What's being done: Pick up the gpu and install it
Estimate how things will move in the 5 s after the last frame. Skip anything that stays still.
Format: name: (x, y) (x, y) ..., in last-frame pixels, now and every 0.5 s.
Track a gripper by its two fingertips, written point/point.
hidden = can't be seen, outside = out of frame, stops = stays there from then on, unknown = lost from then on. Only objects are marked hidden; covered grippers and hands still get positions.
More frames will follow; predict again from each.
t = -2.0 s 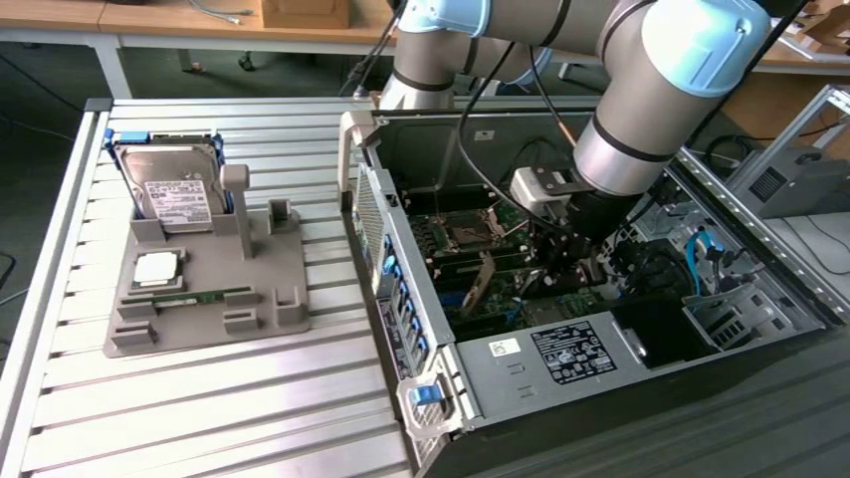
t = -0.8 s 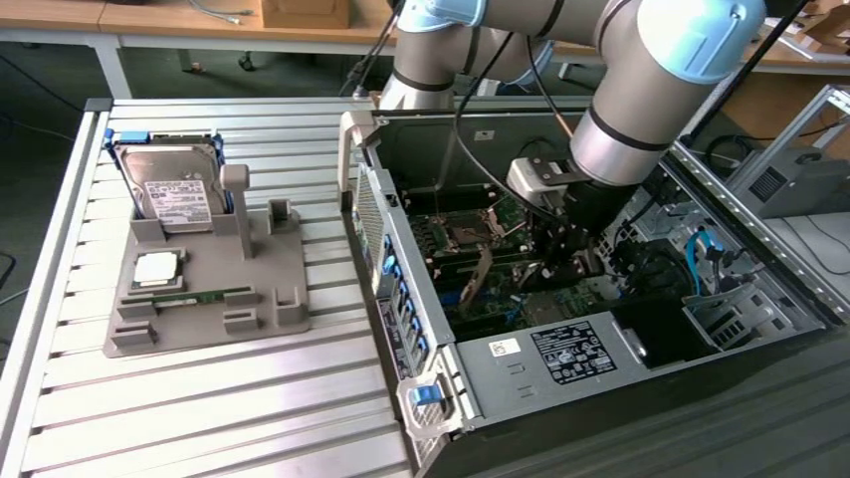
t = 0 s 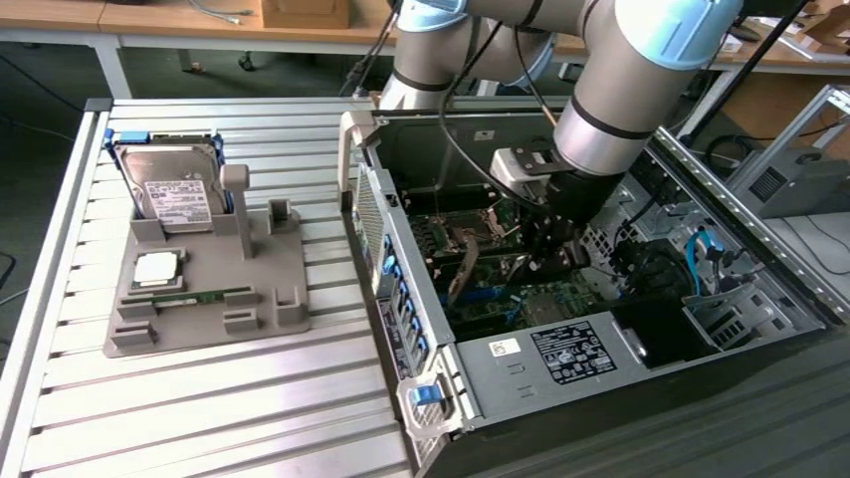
graphics card with metal bracket: (495, 272) (485, 273) (474, 274) (464, 274) (453, 275) stops
gripper: (518, 262)/(523, 273) (501, 263)/(507, 274) (484, 261)/(489, 272) (476, 265)/(481, 277) (473, 268)/(477, 280) stops

